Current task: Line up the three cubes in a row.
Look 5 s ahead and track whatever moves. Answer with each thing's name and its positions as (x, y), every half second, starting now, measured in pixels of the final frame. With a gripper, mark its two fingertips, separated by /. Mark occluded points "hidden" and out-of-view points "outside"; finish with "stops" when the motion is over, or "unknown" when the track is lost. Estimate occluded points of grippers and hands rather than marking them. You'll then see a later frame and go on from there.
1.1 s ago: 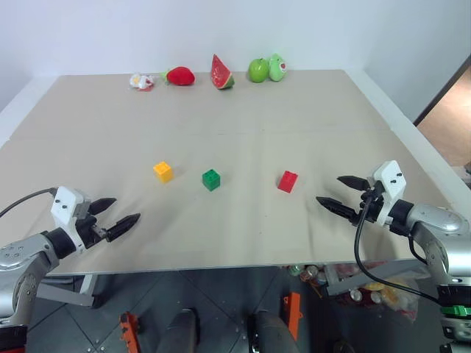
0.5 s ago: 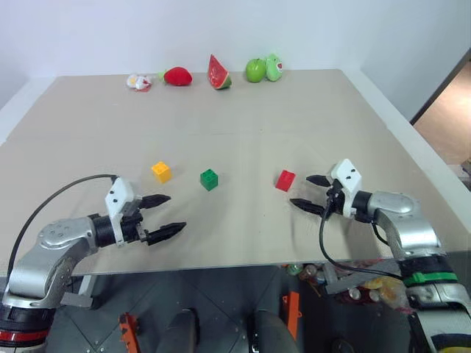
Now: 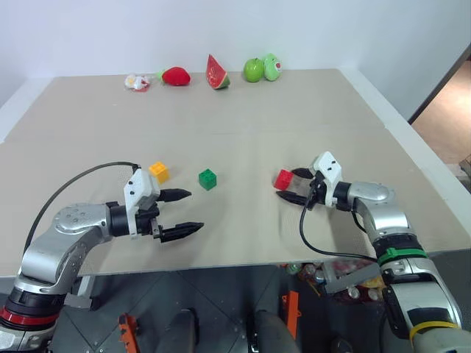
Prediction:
red cube: (284, 180) (282, 182) (279, 204) stops
green cube: (208, 179) (205, 179) (205, 179) (205, 179) (204, 179) (202, 179) (202, 179) (211, 182) (236, 195) (244, 206) (244, 203)
left gripper: (191, 193)/(204, 224) (197, 191)/(210, 221) (198, 193)/(210, 222) (196, 198)/(209, 227) (190, 192)/(205, 216) (185, 178)/(205, 192) (193, 172)/(210, 184) (207, 177)/(217, 186) (234, 188)/(239, 201) (242, 198)/(246, 212) (239, 195)/(244, 211)
right gripper: (291, 171)/(276, 192) (284, 178)/(273, 189) (280, 196)/(273, 213) (282, 194)/(280, 216) (284, 177)/(286, 210) (277, 157)/(272, 194) (272, 170)/(263, 205) (286, 177)/(277, 210) (315, 187)/(305, 217) (322, 191)/(313, 220) (321, 188)/(311, 217)

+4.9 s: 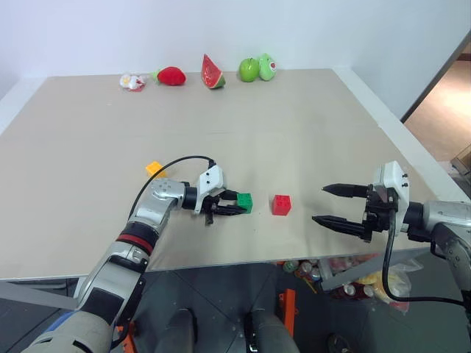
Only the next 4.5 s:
yellow cube: (156, 171) (152, 172) (155, 171) (156, 171) (155, 171) (156, 171) (163, 174) (210, 204) (200, 201) (205, 206)
left gripper: (243, 196)/(247, 210) (216, 190)/(221, 215) (146, 177)/(165, 192) (122, 177)/(145, 185) (140, 169)/(158, 178) (148, 170)/(164, 176) (161, 173)/(174, 179) (209, 199)/(216, 215) (199, 196)/(206, 212) (204, 201)/(212, 216)
right gripper: (322, 188)/(311, 218) (320, 184)/(310, 213) (290, 177)/(282, 211) (264, 178)/(257, 213) (267, 174)/(258, 209) (266, 165)/(254, 199) (265, 158)/(252, 191) (298, 163)/(286, 194) (302, 168)/(289, 199) (302, 160)/(288, 191)

